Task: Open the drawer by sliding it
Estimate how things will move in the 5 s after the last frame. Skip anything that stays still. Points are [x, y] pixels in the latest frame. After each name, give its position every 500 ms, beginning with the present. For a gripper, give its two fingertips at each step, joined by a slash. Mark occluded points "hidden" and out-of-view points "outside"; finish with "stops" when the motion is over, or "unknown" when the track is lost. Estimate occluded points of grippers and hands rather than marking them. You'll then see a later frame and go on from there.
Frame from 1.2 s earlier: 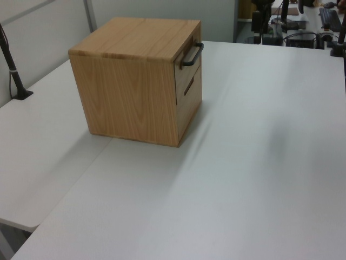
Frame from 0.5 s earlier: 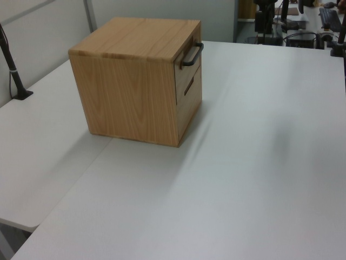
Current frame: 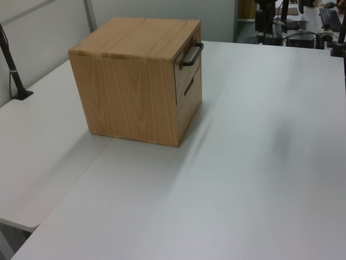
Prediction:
wooden drawer with black handle: [148, 63] [148, 63] [148, 63] [148, 63] [148, 63] [148, 63] [148, 63] [150, 63] [165, 64] [191, 66] [213, 68]
gripper: [268, 34]/[261, 43] [267, 31]/[260, 41] [253, 32]/[245, 40] [234, 33]/[217, 33] [225, 42]/[202, 34] [205, 51]/[191, 43] [199, 59]/[192, 56] [197, 59]/[193, 57] [213, 60]/[209, 59] [248, 62]/[244, 61] [270, 64]/[266, 62]

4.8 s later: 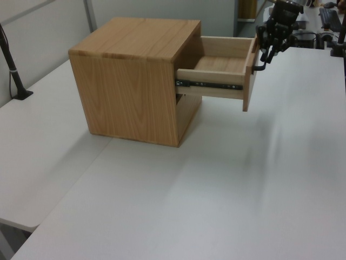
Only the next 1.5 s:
wooden drawer with black handle: [210, 67] [219, 69] stops
gripper: [266, 63]/[262, 62] [280, 62]/[273, 61] [293, 43]/[272, 37] [289, 19]/[282, 26]

